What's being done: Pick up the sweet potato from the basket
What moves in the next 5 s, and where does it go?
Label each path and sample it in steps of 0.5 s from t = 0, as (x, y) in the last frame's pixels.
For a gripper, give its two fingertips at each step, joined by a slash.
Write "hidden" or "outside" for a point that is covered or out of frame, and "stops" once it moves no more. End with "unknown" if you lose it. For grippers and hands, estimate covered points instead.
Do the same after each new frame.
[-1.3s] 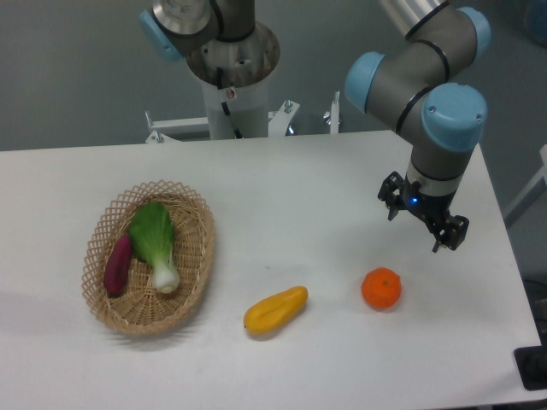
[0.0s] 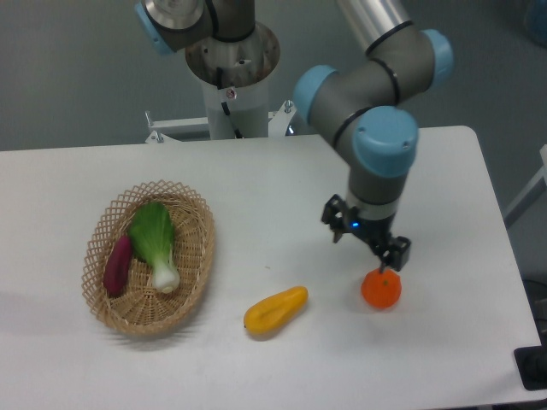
purple sweet potato: (118, 266) (118, 266) (118, 266) (118, 266) (118, 266) (118, 266) (118, 266) (114, 267) (112, 269) (146, 276) (226, 276)
gripper: (383, 268)/(341, 240) (310, 285)/(267, 259) (225, 298)/(183, 272) (163, 292)/(124, 264) (154, 297)/(114, 275) (148, 288)/(106, 269) (140, 288)/(100, 268) (120, 287)/(106, 279) (113, 284)/(102, 278) (141, 294)/(129, 288) (233, 298)/(220, 293)

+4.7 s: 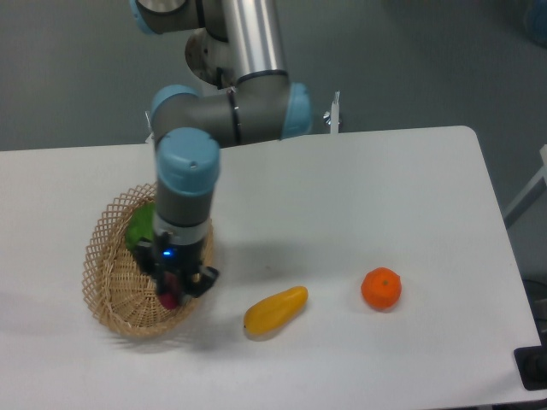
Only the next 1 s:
purple sweet potato: (172, 281) (269, 272) (347, 257)
gripper: (178, 299)/(165, 293) (274, 289)/(261, 284) (358, 272)/(343, 267)

